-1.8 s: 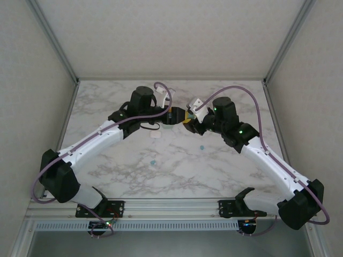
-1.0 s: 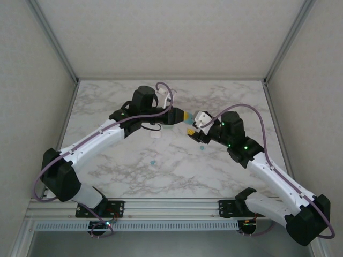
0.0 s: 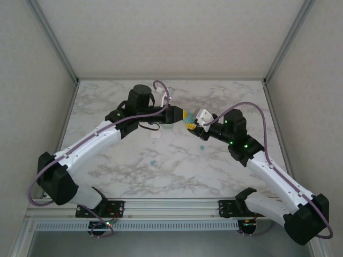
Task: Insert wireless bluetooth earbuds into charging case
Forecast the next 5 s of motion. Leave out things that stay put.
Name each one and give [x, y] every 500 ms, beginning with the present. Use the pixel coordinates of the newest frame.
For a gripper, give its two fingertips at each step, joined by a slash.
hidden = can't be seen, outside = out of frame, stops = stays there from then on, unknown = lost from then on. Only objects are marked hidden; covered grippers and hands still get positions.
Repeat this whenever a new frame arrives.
teal charging case: [188, 117] [184, 120] [181, 123] [179, 125] [179, 125] [179, 125] [180, 123] [180, 117] [179, 116] [178, 116] [176, 113]
robot's left gripper: [185, 115]/[187, 115] [171, 112]/[177, 123] [176, 120]/[178, 134] [180, 122]/[181, 132] [179, 124]/[179, 133] [179, 124]/[179, 132] [179, 121]/[180, 128] [178, 116]/[180, 123] [177, 115]/[179, 123] stops
robot's right gripper: [186, 124]/[190, 116] [183, 127]/[185, 119] [181, 132]/[181, 125] [181, 133]/[181, 125] [180, 133]/[180, 126] [180, 134]/[180, 125] [185, 131]/[188, 118] [183, 126]/[187, 116] [183, 125]/[187, 114] [184, 118]/[188, 109] [183, 106]/[189, 100]

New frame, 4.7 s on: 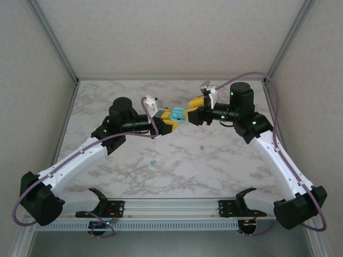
teal charging case: [177, 115] [175, 112] [172, 109] [170, 107] [170, 107] [170, 106] [169, 106] [169, 105] stops
robot's left gripper: [176, 116]/[178, 123] [174, 115]/[176, 121] [170, 110]/[173, 116] [168, 105]/[172, 111] [168, 105]/[172, 111] [169, 104]/[173, 112] [169, 103]/[174, 111] [170, 103]/[174, 111] [170, 101]/[175, 110] stops
robot's right gripper: [184, 113]/[189, 104] [184, 103]/[190, 96] [183, 105]/[190, 103] [172, 103]/[175, 109] [171, 106]/[172, 109] [171, 105]/[172, 109] [171, 105]/[172, 108] [171, 104]/[172, 107] [170, 103]/[171, 106] stops

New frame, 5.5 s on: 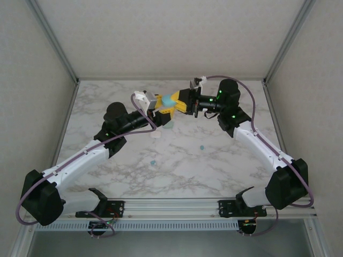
teal charging case: [169, 102] [169, 101] [170, 102] [170, 104] [170, 105] [170, 105] [169, 105] [169, 106] [169, 107] [170, 110] [170, 110]
robot's left gripper: [168, 99]/[174, 109] [169, 99]/[173, 107] [169, 101]/[173, 107] [170, 103]/[173, 109] [170, 104]/[173, 111] [170, 104]/[173, 111] [169, 103]/[173, 111] [168, 103]/[173, 110] [169, 106]/[173, 112] stops
robot's right gripper: [171, 100]/[172, 103] [172, 100]/[172, 103] [172, 101]/[173, 105] [175, 101]/[179, 105] [174, 105]/[179, 107] [170, 103]/[173, 108] [170, 103]/[172, 107] [170, 103]/[171, 106] [170, 103]/[172, 108] [177, 106]/[182, 105] [175, 115]/[181, 111]

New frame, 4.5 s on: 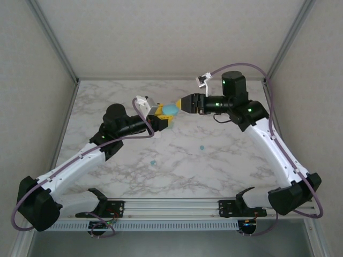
teal charging case: [170, 110] [170, 110] [170, 110] [171, 109] [170, 108] [156, 104] [137, 110] [145, 111] [148, 111] stops
robot's left gripper: [169, 109]/[172, 116] [170, 108]/[173, 114] [169, 108]/[173, 115] [171, 111]/[174, 118] [169, 110]/[172, 117] [156, 106]/[160, 112] [135, 111]/[141, 117] [144, 113]/[149, 118] [147, 113]/[151, 118] stops
robot's right gripper: [176, 105]/[182, 105] [175, 115]/[181, 111] [175, 110]/[182, 108] [176, 102]/[184, 102] [180, 99]/[190, 98] [187, 112]/[194, 113] [165, 145]/[171, 144] [200, 144]/[207, 143] [200, 146]/[205, 146] [198, 147]/[203, 146] [199, 147]/[202, 147]

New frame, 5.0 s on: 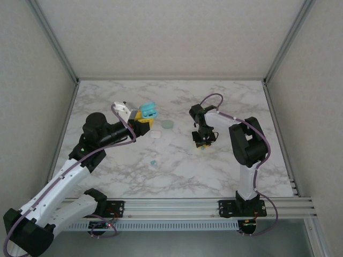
teal charging case: [148, 111] [151, 110] [153, 109] [156, 109] [158, 109] [160, 109] [160, 109] [160, 108] [156, 107] [141, 107] [132, 111]
teal earbud: [203, 148] [193, 134] [183, 121] [176, 114] [171, 112] [166, 111] [165, 111] [164, 111] [160, 109] [145, 108] [137, 112]
robot's left gripper: [148, 113]/[152, 118] [149, 113]/[154, 119] [152, 111]/[156, 116] [155, 111]/[159, 116] [159, 112]/[162, 118] [160, 112]/[163, 118] [160, 112]/[163, 118] [160, 112]/[163, 118] [157, 109]/[160, 115] [140, 108]/[145, 113] [130, 113]/[136, 119]
robot's right gripper: [199, 147]/[202, 147] [191, 139]/[194, 139] [178, 116]/[179, 118] [174, 109]/[175, 110] [167, 106]/[168, 106] [164, 107]/[165, 107] [164, 107]/[166, 108] [163, 107]/[167, 108] [170, 107]/[175, 106] [171, 135]/[177, 135] [148, 157]/[155, 154]

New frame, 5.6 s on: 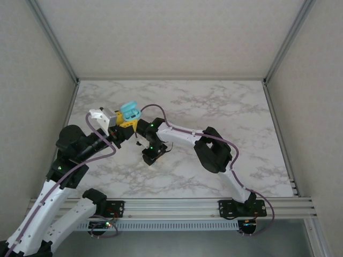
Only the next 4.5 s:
teal charging case: [130, 111] [131, 111] [135, 110] [139, 109] stops
teal earbud: [135, 112] [136, 112] [140, 111] [144, 110] stops
robot's left gripper: [129, 113]/[135, 119] [130, 113]/[136, 119] [136, 112]/[141, 118] [139, 111]/[144, 117] stops
robot's right gripper: [149, 164]/[155, 159] [152, 163]/[156, 160] [175, 159]/[181, 158] [179, 156]/[186, 155] [178, 150]/[185, 149] [177, 153]/[184, 151] [168, 159]/[174, 156] [176, 146]/[184, 144] [176, 153]/[183, 151] [175, 158]/[181, 157]

